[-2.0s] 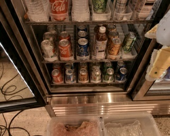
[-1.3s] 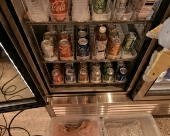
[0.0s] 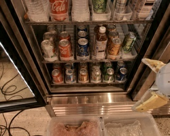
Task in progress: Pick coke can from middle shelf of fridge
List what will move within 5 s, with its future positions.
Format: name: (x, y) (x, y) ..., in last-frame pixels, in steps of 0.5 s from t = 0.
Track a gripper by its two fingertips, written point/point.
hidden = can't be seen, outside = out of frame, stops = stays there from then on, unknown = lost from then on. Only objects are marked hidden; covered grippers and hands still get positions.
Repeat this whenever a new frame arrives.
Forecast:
robot gripper with yellow fingers: (133, 109)/(142, 60) (123, 105)/(143, 62) (113, 105)/(141, 71) (116, 96)/(148, 68) (120, 87)/(156, 64) (110, 87)/(143, 64) (97, 86)/(128, 64) (94, 86)/(123, 63) (88, 92)/(115, 66) (77, 98)/(104, 70) (62, 104)/(90, 72)

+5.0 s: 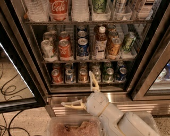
robot gripper with yellow fingers: (62, 104)/(90, 72) (63, 104)/(92, 73) (63, 104)/(93, 75) (61, 100)/(88, 72) (58, 95)/(85, 67) (60, 88)/(89, 64) (61, 86)/(91, 63) (57, 85)/(85, 61) (52, 84)/(81, 59) (50, 81)/(78, 58) (49, 78)/(78, 56)

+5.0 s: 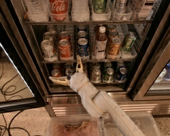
robot gripper with yellow fingers: (49, 78)/(78, 56) (51, 75)/(81, 55) (50, 74)/(80, 54) (50, 73)/(79, 53) (54, 70)/(79, 50) (55, 68)/(78, 48) (51, 68)/(77, 48) (52, 65)/(75, 47) (52, 62)/(73, 47) (52, 61)/(73, 45) (52, 59)/(73, 42)

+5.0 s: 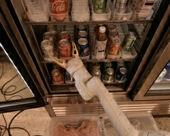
robot gripper with yellow fingers: (52, 59)/(73, 42) (53, 57)/(72, 42) (57, 51)/(70, 43) (55, 52)/(70, 43) (57, 50)/(70, 43) (56, 50)/(69, 43) (56, 50)/(69, 43) (57, 50)/(69, 43) (57, 49)/(70, 43) (58, 47)/(72, 43) (58, 47)/(72, 42)

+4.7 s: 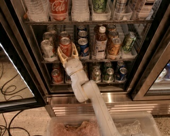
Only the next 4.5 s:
red Coca-Cola can: (66, 47) (65, 47) (64, 46) (63, 46) (65, 46) (65, 48) (63, 56) (62, 67) (60, 83) (57, 94)
red Coca-Cola can: (65, 40) (65, 41) (65, 41) (65, 41) hidden hidden hidden (65, 49) stops
robot gripper with yellow fingers: (59, 47)/(73, 43) (58, 47)/(72, 42) (57, 47)/(71, 41) (56, 47)/(70, 40) (57, 47)/(71, 40) (57, 50)/(71, 42) (56, 58)/(69, 49) (54, 70)/(68, 59) (51, 87)/(66, 74) (48, 98)/(63, 84)

